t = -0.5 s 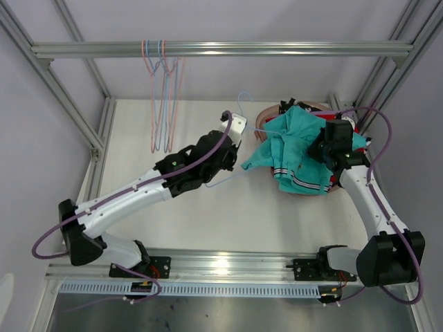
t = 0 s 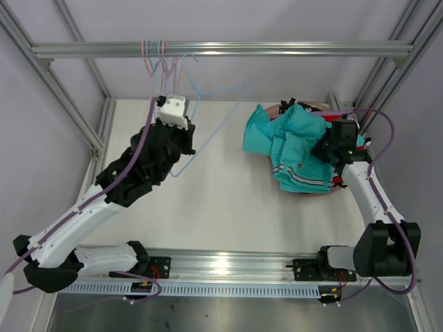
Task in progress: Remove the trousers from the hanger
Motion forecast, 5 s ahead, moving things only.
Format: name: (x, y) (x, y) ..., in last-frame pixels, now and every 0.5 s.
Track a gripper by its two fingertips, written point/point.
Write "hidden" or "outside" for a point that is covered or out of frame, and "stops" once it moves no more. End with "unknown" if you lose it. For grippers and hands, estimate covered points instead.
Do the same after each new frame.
light blue wire hanger: (206, 116) (199, 112) (193, 108) (189, 102) (191, 87) (193, 78) (185, 88) (179, 98) stops
robot's left gripper: (194, 126)/(194, 126) (193, 123)/(193, 123) (185, 120)/(185, 120) (177, 112)/(177, 112) (177, 92)/(177, 92) (185, 94)/(185, 94) (176, 99)/(176, 99) (178, 109)/(179, 109) (166, 113)/(181, 113) (146, 130)/(163, 130) (153, 149)/(170, 151)
robot's right gripper: (313, 150)/(313, 150) (314, 150)/(315, 150) (320, 129)/(326, 132) (312, 137)/(318, 140) (302, 143)/(308, 146) (300, 150)/(306, 152) (299, 152)/(304, 154) (298, 153)/(304, 156) (299, 150)/(307, 153) (293, 129)/(316, 135) (286, 146)/(314, 144)

